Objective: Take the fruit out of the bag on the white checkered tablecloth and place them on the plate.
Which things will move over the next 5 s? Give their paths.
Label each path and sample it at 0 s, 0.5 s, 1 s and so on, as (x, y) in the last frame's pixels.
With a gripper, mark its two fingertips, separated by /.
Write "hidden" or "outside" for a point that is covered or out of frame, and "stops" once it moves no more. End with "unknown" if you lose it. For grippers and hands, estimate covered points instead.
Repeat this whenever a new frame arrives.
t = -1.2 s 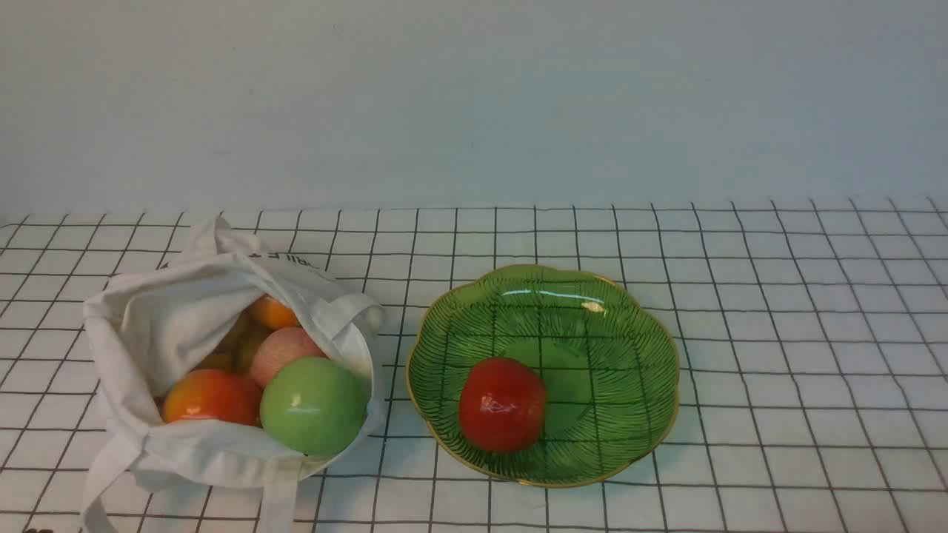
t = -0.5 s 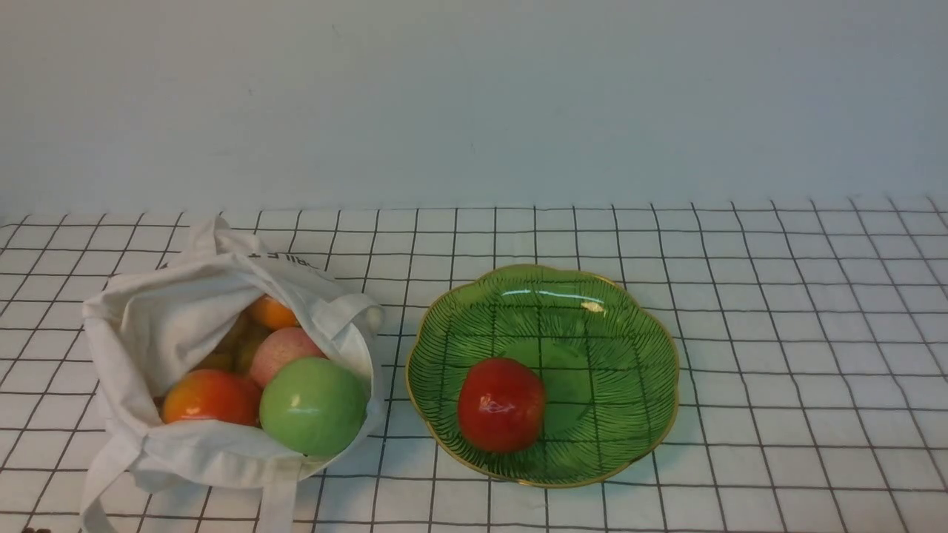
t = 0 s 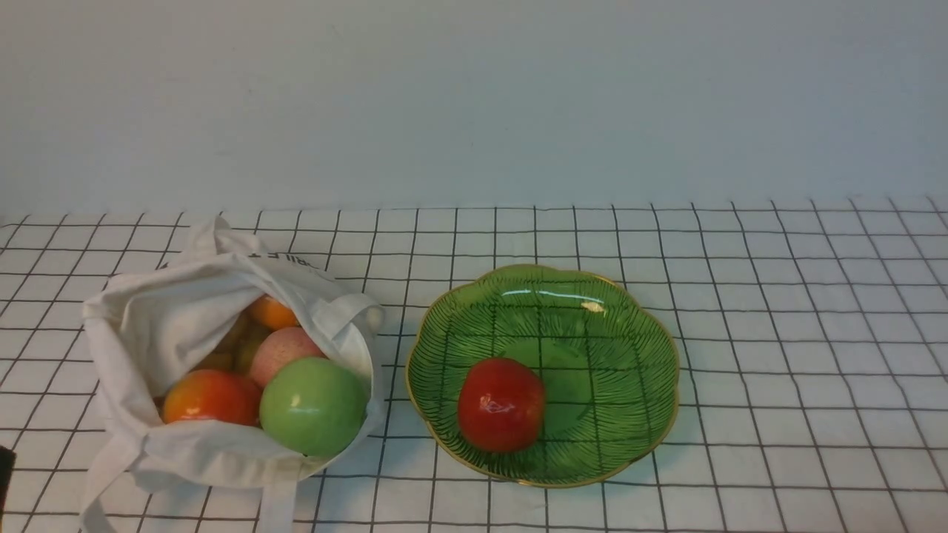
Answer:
green apple: (314, 406) (314, 406) (314, 406) (314, 406) (313, 407) (307, 411) (399, 351) (506, 359) (582, 412) (572, 423) (572, 423)
dark red round fruit: (502, 404) (502, 404) (502, 404) (502, 404) (502, 404) (502, 404) (502, 404) (498, 404) (490, 402) stops
robot's left gripper: (1, 454)/(1, 454) outside (109, 401)/(109, 401) (292, 372)/(293, 372) (278, 358)/(346, 405) (286, 375)/(347, 410) (280, 301)/(351, 334) (557, 324)/(622, 362) (562, 347)/(634, 387) (419, 84)/(423, 85) outside

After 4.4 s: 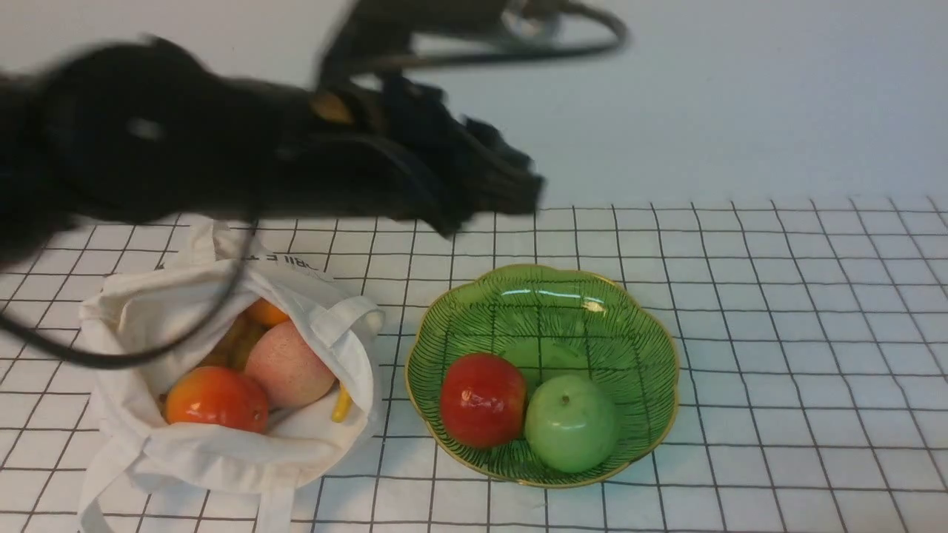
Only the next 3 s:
robot's left gripper: (509, 167)/(527, 172) outside outside outside outside stops

